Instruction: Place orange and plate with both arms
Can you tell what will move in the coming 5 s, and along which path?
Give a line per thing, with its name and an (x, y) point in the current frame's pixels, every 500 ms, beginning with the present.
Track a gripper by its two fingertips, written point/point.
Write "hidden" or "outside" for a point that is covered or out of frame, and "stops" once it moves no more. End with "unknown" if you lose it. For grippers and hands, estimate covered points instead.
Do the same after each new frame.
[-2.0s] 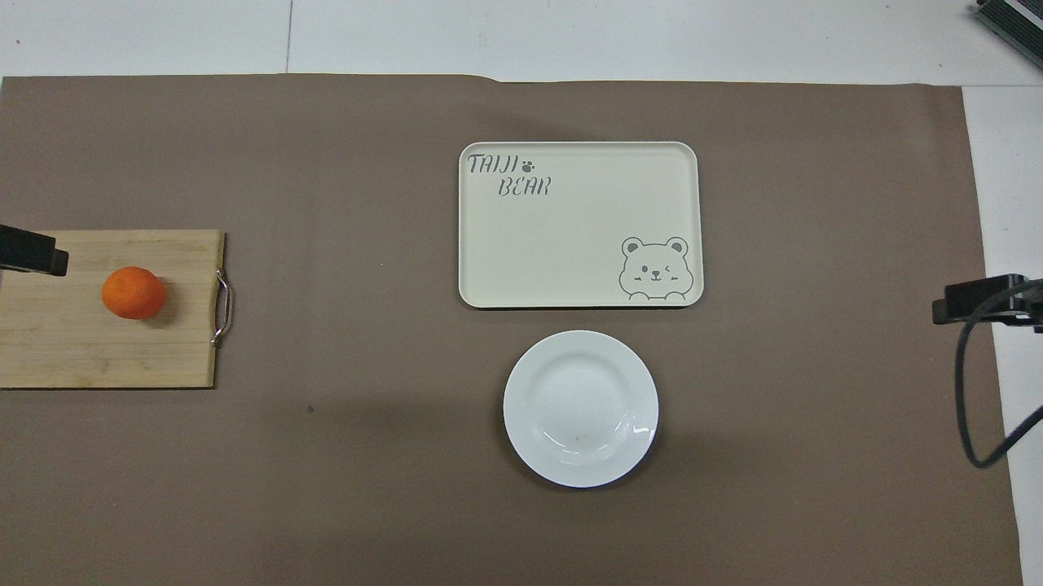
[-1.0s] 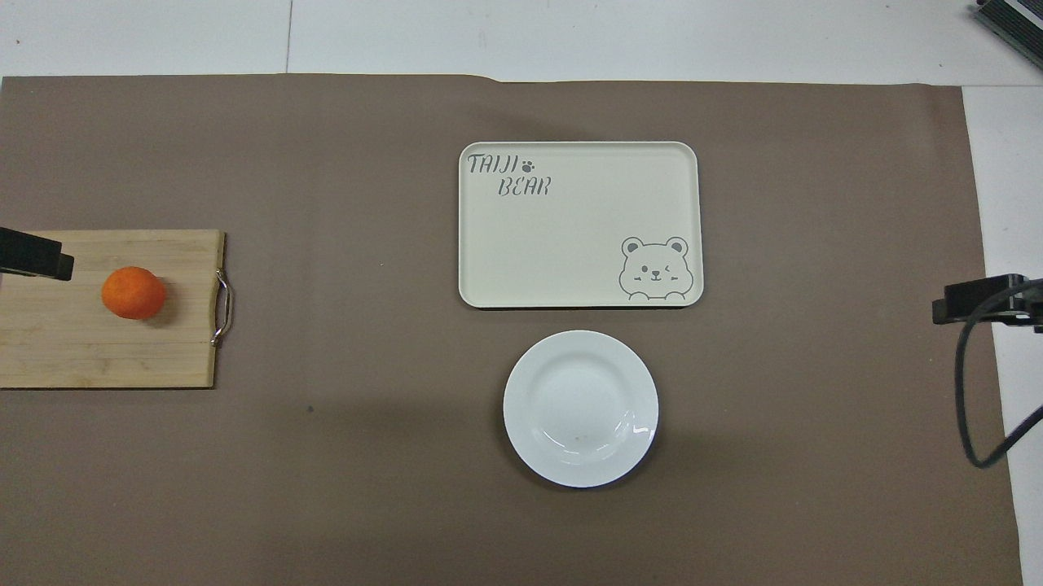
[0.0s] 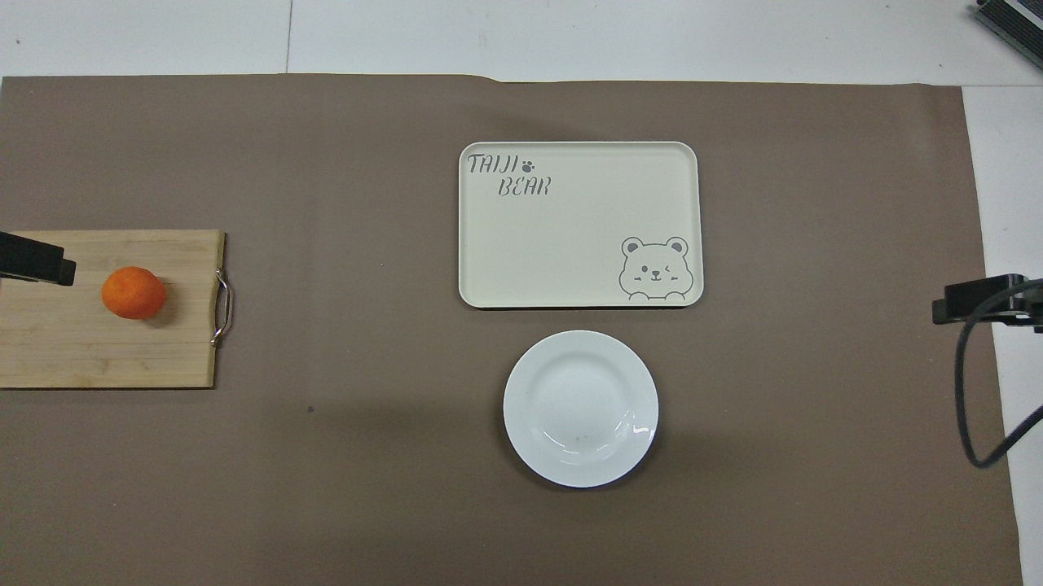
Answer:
orange: (134, 293) (134, 293) (134, 293) (134, 293) (134, 293) (136, 291) (157, 276) (298, 273) hidden hidden hidden
robot's left gripper: (64, 274)/outside (53, 267)/outside (71, 266)/outside (126, 272)/(55, 265) (162, 283)/(100, 278) (162, 284)/(113, 279) (173, 264)/(125, 253) (307, 242)/(262, 226) (480, 294)/(433, 283) (577, 365)/(530, 349) (604, 398)/(560, 378)
robot's right gripper: (1036, 321)/(942, 312) (1036, 321)/(942, 312) (1038, 321)/(944, 312) outside/(963, 309) stops

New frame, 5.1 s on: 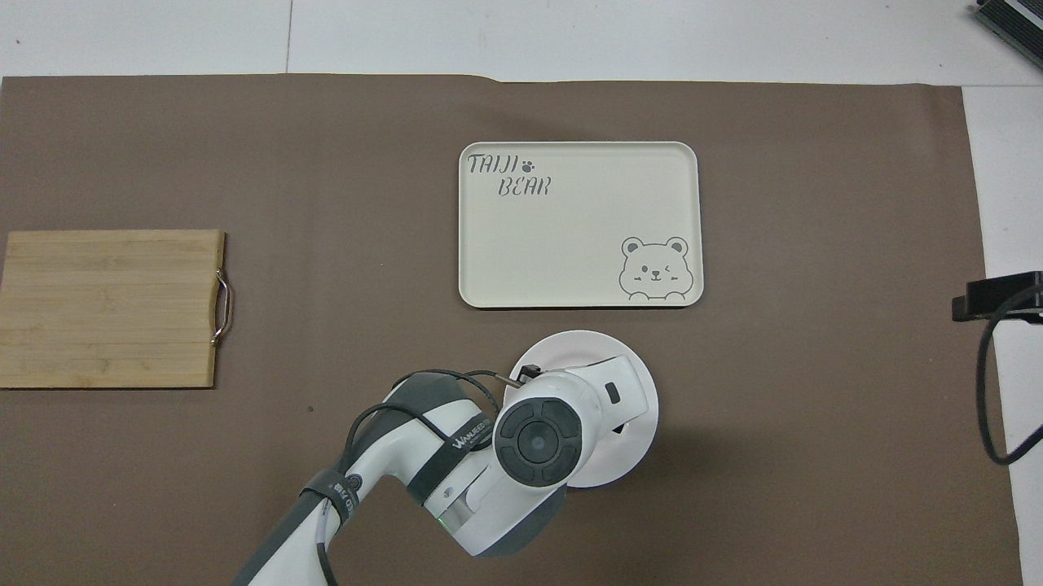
robot's left gripper: (602, 397)/(558, 378) (602, 394)/(544, 370) (545, 348)/(484, 330) (370, 300)/(305, 277) (271, 280)/(193, 262) (173, 273)/(80, 252) (157, 279)/(64, 259) (145, 280)/(50, 265) (136, 279)/(41, 265) stops
robot's right gripper: outside/(962, 310) outside/(961, 313) outside/(953, 314) (1033, 320)/(939, 317) (943, 331)/(868, 327) (819, 367)/(767, 370) (751, 396)/(714, 402) (716, 394)/(692, 409) (698, 400)/(679, 410) (690, 408)/(672, 416) (662, 416)/(642, 423)

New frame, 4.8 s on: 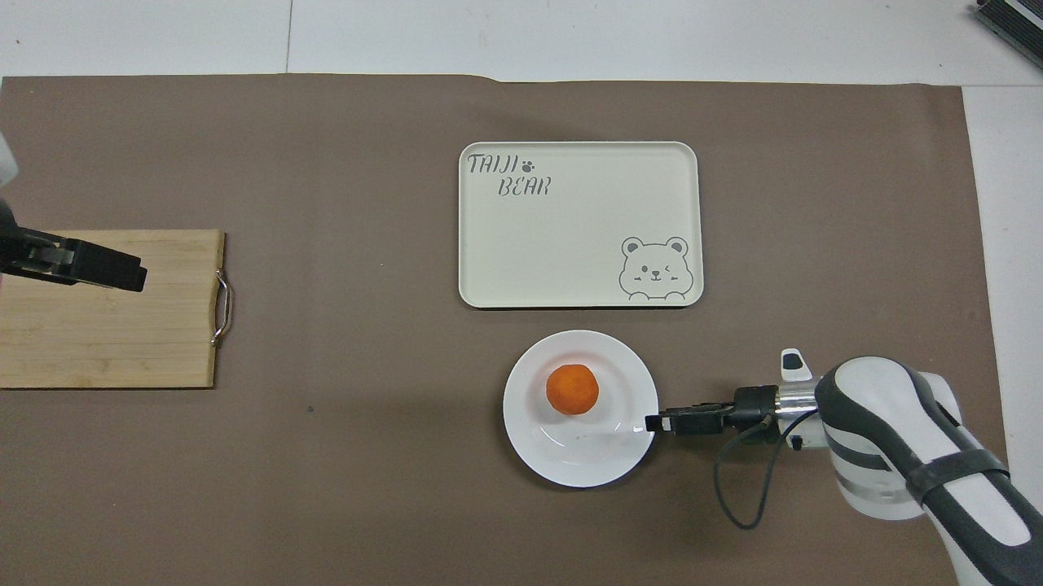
orange: (572, 389) (572, 389) (567, 388) (550, 417) (568, 431) (588, 412) (593, 360) (592, 268) (571, 213) (565, 198) (571, 190)
white round plate: (580, 409) (580, 409) (576, 407) (572, 409) (566, 406) (566, 387) (566, 339) (564, 249) (551, 195) (549, 178) (554, 170)
robot's right gripper: (667, 415)/(648, 422) (651, 418)/(630, 424) (638, 419)/(624, 423) (630, 421)/(629, 421) (626, 419)/(625, 419) (629, 408)/(628, 408) (630, 363)/(630, 363) (627, 282)/(626, 281) (606, 224)/(606, 222) (602, 210)/(601, 209) (609, 205)/(608, 204)

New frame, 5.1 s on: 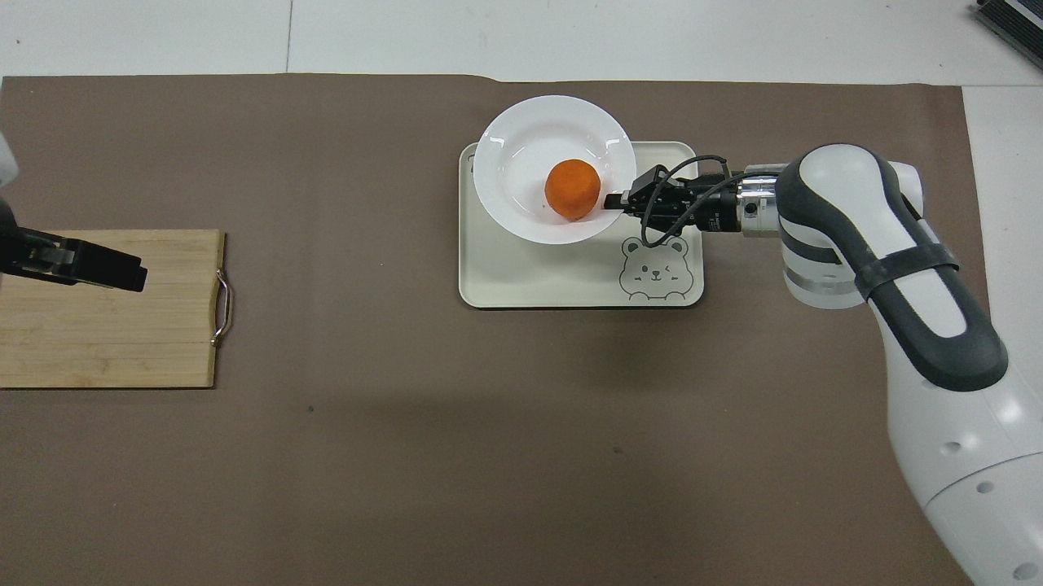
orange: (572, 189) (574, 201) (569, 234) (576, 248) (585, 257) stops
white round plate: (554, 169) (562, 180) (556, 214) (561, 228) (569, 236) stops
robot's right gripper: (609, 205)/(608, 203) (615, 213)/(614, 211) (611, 238)/(610, 237) (617, 250)/(616, 250) (625, 255)/(624, 254) (653, 259)/(636, 247) (694, 235)/(657, 229) (740, 214)/(681, 218) (818, 223)/(749, 223) (959, 254)/(874, 249) outside/(968, 302)

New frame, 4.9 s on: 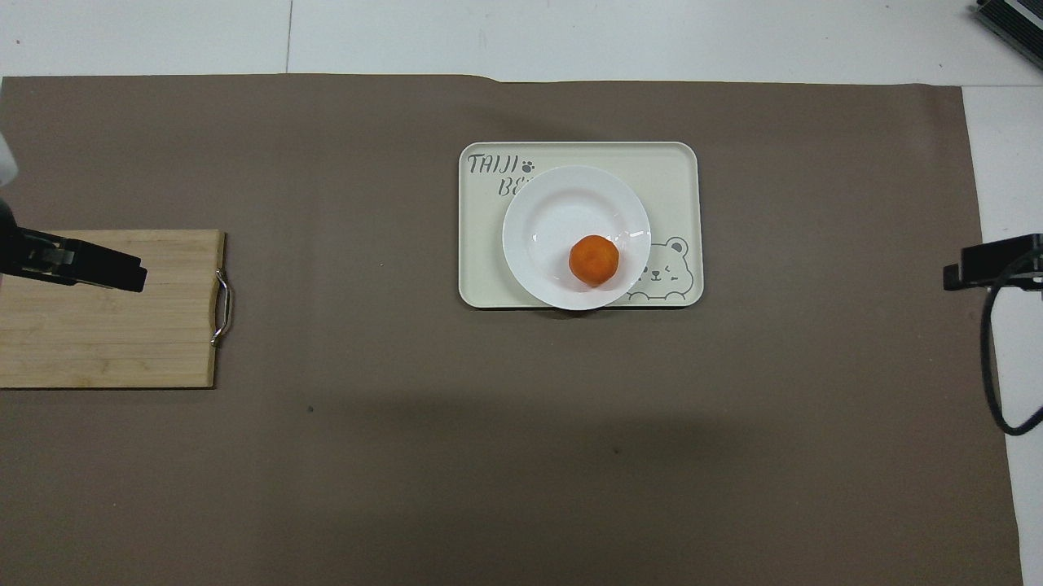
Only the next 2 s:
robot's right gripper: outside/(953, 279) outside/(963, 314) outside/(967, 310) outside/(966, 299) outside/(966, 297)

